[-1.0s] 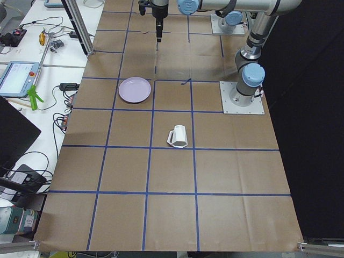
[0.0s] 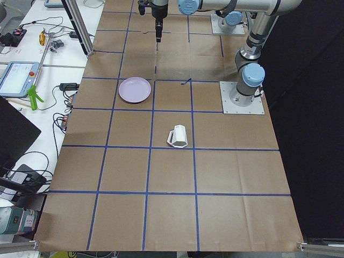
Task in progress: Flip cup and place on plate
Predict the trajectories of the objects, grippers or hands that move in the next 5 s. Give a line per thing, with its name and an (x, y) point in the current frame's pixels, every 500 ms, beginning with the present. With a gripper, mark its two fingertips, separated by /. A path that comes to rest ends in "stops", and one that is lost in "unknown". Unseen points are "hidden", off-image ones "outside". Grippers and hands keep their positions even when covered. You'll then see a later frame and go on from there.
white faceted cup: (178, 137) (178, 137) (178, 137) (178, 137) (178, 137) (177, 136) (177, 135) (174, 132) (160, 114) (146, 97) (141, 91)
robot's left gripper: (159, 45)/(159, 34) (162, 69)/(162, 56) (165, 112)/(166, 96) (170, 139)/(170, 122) (174, 147)/(174, 131) (179, 143)/(179, 128) (180, 137)/(180, 128) (175, 128)/(175, 127) (164, 111)/(165, 111) (149, 91)/(149, 90) (138, 77)/(139, 76)

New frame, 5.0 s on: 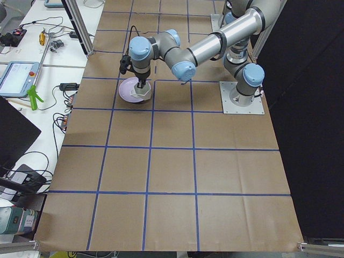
white faceted cup: (141, 91) (135, 86) (131, 82) (134, 83) (136, 83) stops
robot's left gripper: (138, 77)/(139, 76) (134, 76)/(134, 75) (139, 76)/(139, 76) (141, 78)/(141, 77) (140, 81)/(143, 77) (140, 74)/(145, 64) (150, 54)/(153, 43) (157, 42)/(160, 31) stops

